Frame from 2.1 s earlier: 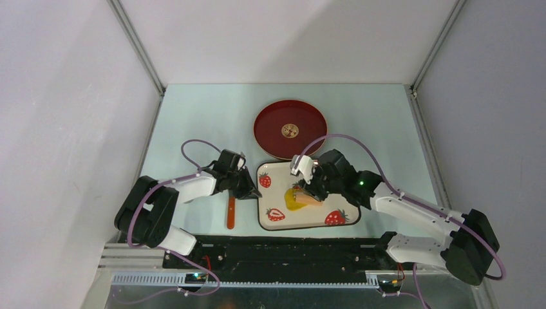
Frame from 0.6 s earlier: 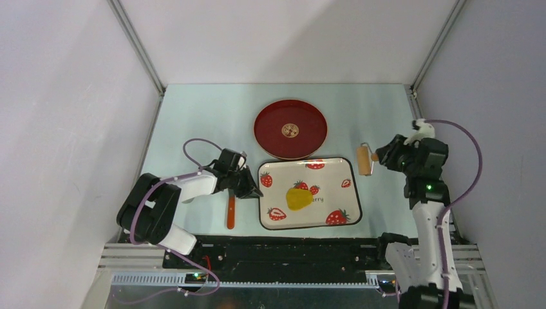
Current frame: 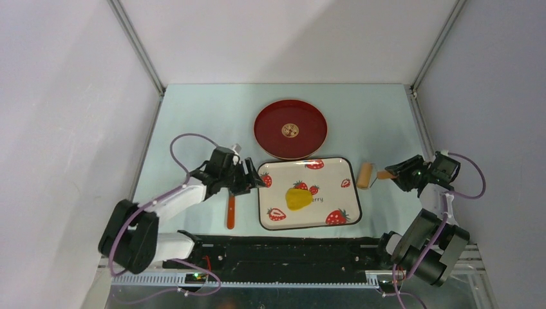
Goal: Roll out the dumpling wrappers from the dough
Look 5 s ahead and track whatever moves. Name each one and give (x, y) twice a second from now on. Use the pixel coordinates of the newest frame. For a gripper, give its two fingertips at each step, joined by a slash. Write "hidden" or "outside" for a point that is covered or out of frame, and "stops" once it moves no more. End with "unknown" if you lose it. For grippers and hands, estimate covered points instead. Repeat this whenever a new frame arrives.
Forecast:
metal ring cutter: hidden hidden hidden hidden (185, 194) (188, 190) (207, 182) (279, 167) (297, 187) (297, 193) (296, 195)
robot's left gripper: (251, 190)/(265, 185) (235, 186)/(252, 179) (202, 182)/(222, 173) (179, 193)/(195, 183) (186, 186)/(198, 180) (195, 187)/(195, 187) (208, 179)/(208, 179) (284, 165)/(284, 165) (304, 188)/(304, 188) (306, 194)/(306, 194) (303, 197)/(303, 197)
robot's right gripper: (387, 167)/(391, 175) (399, 166)/(410, 187) (374, 155)/(393, 169) (352, 163)/(371, 175) (346, 165)/(364, 177) (348, 165)/(365, 177) (351, 166)/(368, 179) (358, 169)/(374, 183) (364, 169)/(379, 184) stops

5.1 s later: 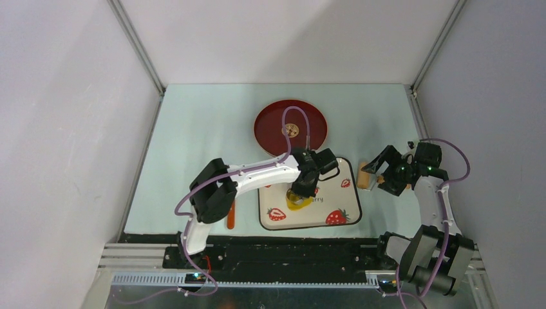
robot's left gripper: (303, 198)/(303, 198) (302, 199)/(302, 199) (298, 189)/(316, 193) (269, 189)/(281, 187) (282, 193)/(288, 191) (286, 196)/(290, 195) (289, 196)/(290, 196) stops
robot's right gripper: (363, 169)/(378, 184) (363, 169)/(378, 184) (359, 170)/(375, 185) (326, 176)/(342, 183) (306, 191)/(313, 194) (304, 195)/(308, 197) stops

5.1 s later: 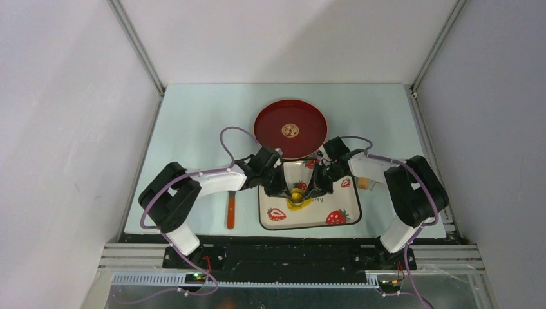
robot's left gripper: (291, 197)/(291, 197) (291, 198)/(291, 198) (290, 198)/(290, 198) (290, 198)/(290, 198) (290, 198)/(290, 198) (289, 197)/(291, 196) (281, 198)/(289, 196) (275, 186)/(288, 183) (264, 188)/(277, 184) (264, 191)/(276, 187) (265, 195)/(277, 190)
robot's right gripper: (304, 198)/(304, 198) (304, 199)/(304, 199) (304, 199)/(304, 199) (304, 200)/(304, 200) (304, 200)/(304, 200) (302, 198)/(308, 200) (295, 181)/(312, 186) (316, 176)/(331, 184) (313, 195)/(319, 198) (307, 195)/(311, 197) (305, 195)/(307, 196)

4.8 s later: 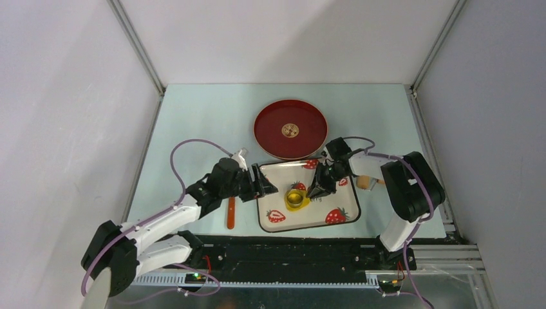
robot's left gripper: (264, 193)/(276, 189) (265, 196)/(277, 192) (263, 202)/(275, 197) (262, 206)/(274, 202) (266, 205)/(277, 200) (271, 203)/(281, 198) stops

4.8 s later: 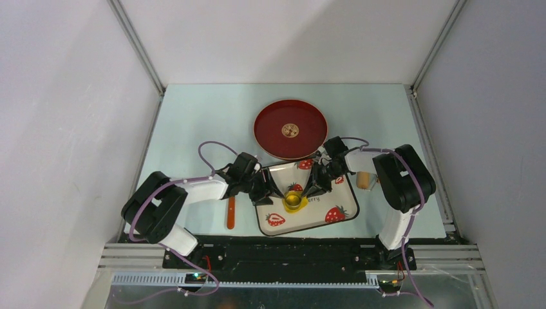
robot's right gripper: (302, 195)/(304, 196) (302, 193)/(304, 194) (303, 191)/(304, 191) (303, 189)/(304, 190) (299, 188)/(306, 192) (295, 189)/(305, 193) (301, 194)/(316, 199) (308, 192)/(321, 196) (305, 190)/(316, 192) (303, 185)/(309, 186) (303, 190)/(305, 190)

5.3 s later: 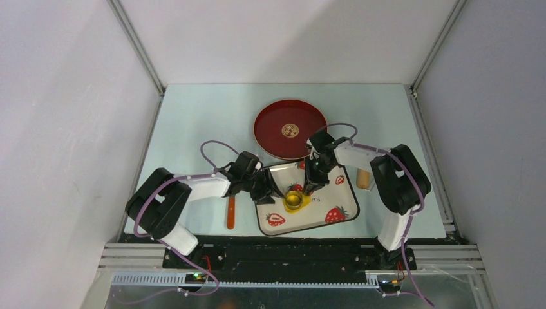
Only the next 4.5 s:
robot's left gripper: (274, 202)/(283, 197) (274, 202)/(283, 197) (275, 202)/(283, 197) (275, 202)/(283, 197) (274, 202)/(283, 197) (274, 202)/(283, 197) (274, 202)/(283, 197) (274, 202)/(283, 197) (268, 203)/(277, 198) (262, 196)/(271, 191)
robot's right gripper: (305, 193)/(307, 193) (308, 203)/(310, 203) (306, 210)/(312, 210) (313, 205)/(326, 205) (304, 208)/(316, 207) (303, 207)/(314, 206) (300, 212)/(312, 211) (301, 215)/(308, 213) (293, 215)/(299, 213) (289, 218)/(295, 216)

